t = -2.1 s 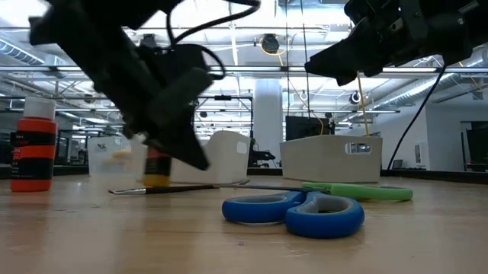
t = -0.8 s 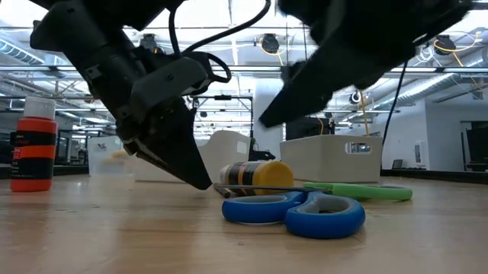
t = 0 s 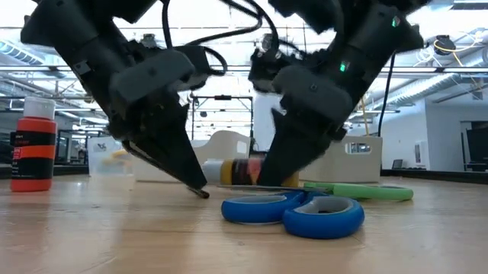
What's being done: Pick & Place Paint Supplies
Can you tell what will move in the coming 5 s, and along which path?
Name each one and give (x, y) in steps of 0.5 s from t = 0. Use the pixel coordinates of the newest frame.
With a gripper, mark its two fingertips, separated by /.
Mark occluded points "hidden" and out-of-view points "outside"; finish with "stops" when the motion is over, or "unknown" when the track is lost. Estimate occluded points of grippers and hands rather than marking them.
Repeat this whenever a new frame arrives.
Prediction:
yellow paint bottle: (252, 172) (286, 126) (328, 92) (336, 63) (300, 45) (277, 40) (274, 41) (261, 45) (238, 63) (221, 112) (229, 134)
robot's left gripper: (203, 178)/(205, 177) outside (149, 26)/(148, 22) (151, 64)/(152, 61) (185, 46)/(185, 26) (249, 24)/(252, 4) (268, 25)/(271, 6) (265, 27)/(266, 17) (223, 61)/(228, 57) (212, 98)/(218, 94) (227, 124)/(233, 122)
robot's right gripper: (253, 180)/(259, 180) (301, 35)/(303, 41) (352, 72)/(353, 75) (331, 78)/(331, 84) (298, 40)/(293, 48) (272, 46)/(268, 53) (272, 46)/(268, 54) (272, 48)/(267, 57) (271, 49)/(266, 63) stops

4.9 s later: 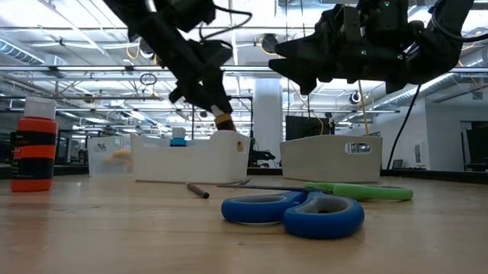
yellow paint bottle: (228, 132) (234, 139) (239, 146) (242, 151) (242, 151) (242, 151) hidden hidden hidden (242, 151) (242, 151)
black paintbrush with silver ferrule: (197, 190) (197, 190) (197, 190) (197, 190) (197, 190) (191, 190) (177, 191) (162, 192) (197, 193) (210, 164) (216, 173)
robot's left gripper: (224, 114)/(231, 111) (236, 136)/(244, 135) (231, 129)/(250, 125) (236, 68)/(254, 52) (222, 26)/outside (217, 26)/outside (209, 7)/outside (208, 4)/outside (207, 5)/outside (206, 3)/outside outside
robot's right gripper: (271, 48)/(266, 62) (271, 53)/(266, 66) (271, 55)/(266, 68) (252, 81)/(249, 87) (179, 148)/(185, 147) (180, 170)/(190, 171) (187, 216)/(196, 210) (227, 259)/(227, 258) (206, 191)/(206, 191) (213, 160)/(213, 160) (243, 132)/(243, 132)

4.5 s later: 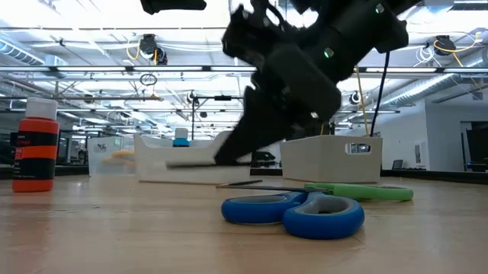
black paintbrush with silver ferrule: (210, 164) (216, 173) (222, 182) (229, 190) (224, 189) (220, 188) (216, 188) (211, 190) (206, 191) (197, 191) (189, 190)
robot's left gripper: (206, 3)/outside outside (194, 84)/(204, 52) (188, 171)/(186, 166) (186, 174)/(186, 174) (183, 175)/(183, 175) (172, 216)/(171, 216) (178, 154)/(178, 153) (181, 193)/(181, 193) (178, 165)/(178, 164) (177, 201)/(177, 201)
robot's right gripper: (213, 160)/(213, 160) (243, 132)/(243, 132) (247, 148)/(247, 148) (242, 141)/(242, 141) (242, 142)/(242, 142) (242, 141)/(242, 141) stops

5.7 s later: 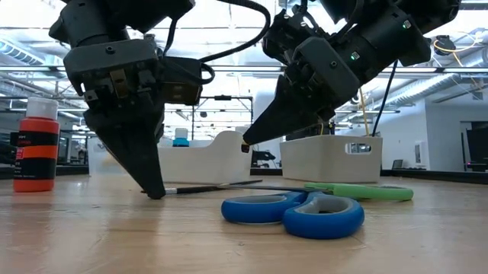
black paintbrush with silver ferrule: (187, 190) (200, 188) (200, 188) (201, 188) (206, 188) (209, 187) (211, 187) (209, 188) (197, 189) (185, 191) (174, 194)
robot's left gripper: (128, 214)/(128, 214) (122, 178)/(122, 178) (153, 166)/(153, 166) (158, 182)/(158, 183) (160, 183)/(160, 183) (174, 170)/(175, 171) (168, 182)/(169, 183) (167, 185)/(168, 186) (196, 177)/(197, 178) (180, 191)/(181, 191) (177, 184)/(178, 184)
robot's right gripper: (240, 139)/(240, 139) (240, 139)/(240, 139) (239, 138)/(239, 138) (239, 138)/(239, 138) (239, 138)/(239, 138) (239, 138)/(239, 138) (239, 138)/(239, 138) (239, 138)/(239, 138) (238, 136)/(238, 136) (239, 137)/(239, 137) (159, 143)/(174, 149)

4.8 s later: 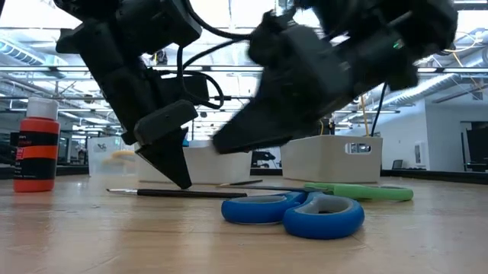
black paintbrush with silver ferrule: (178, 193) (174, 195) (179, 194) (177, 194) (178, 194) (173, 175) (184, 124) (254, 91) (271, 113) (276, 149) (279, 178)
robot's left gripper: (178, 192)/(180, 192) (157, 126)/(157, 126) outside outside outside outside outside outside outside outside (146, 3)/outside
robot's right gripper: (202, 142)/(206, 147) (116, 107)/(136, 116) (130, 128)/(145, 131) (98, 173)/(117, 170) (119, 212)/(129, 208) (137, 219)/(137, 219) (95, 58)/(95, 58) (230, 47)/(230, 47) (290, 88)/(290, 88) (272, 65)/(273, 70) (258, 163)/(265, 158)

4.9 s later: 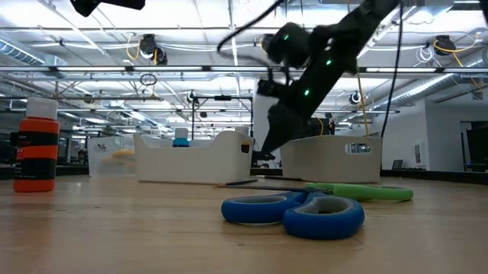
black paintbrush with silver ferrule: (279, 178) (278, 179) (275, 180) (320, 158) (364, 136) hidden hidden hidden hidden hidden hidden
black paintbrush with gold ferrule: (236, 183) (236, 183) (236, 183) (219, 189) (202, 195) (198, 199) (202, 200) stops
white bin with scooped side: (194, 159) (194, 159) (194, 159) (186, 158) (177, 157) (172, 157) stops
white bin with handle slots: (331, 159) (358, 160) (358, 160) (369, 160) (380, 160) (387, 160) (386, 160) (386, 160) (334, 160) stops
robot's left gripper: (146, 2)/outside (142, 8)/(142, 5) (147, 14)/(147, 11) (149, 17)/(149, 14) (149, 17)/(149, 14) (149, 16)/(149, 13) (148, 17)/(148, 13) (148, 17)/(148, 13) (148, 17)/(148, 13) (148, 17)/(148, 13) (148, 9)/(148, 5)
robot's right gripper: (260, 153)/(266, 149) (274, 179)/(279, 175) (313, 218)/(313, 218) (303, 173)/(303, 173) (334, 109)/(334, 109) (386, 155)/(387, 154) (410, 120)/(418, 118) (446, 146)/(451, 142) (355, 153)/(360, 154) (288, 83)/(289, 92) (152, 103)/(160, 110)

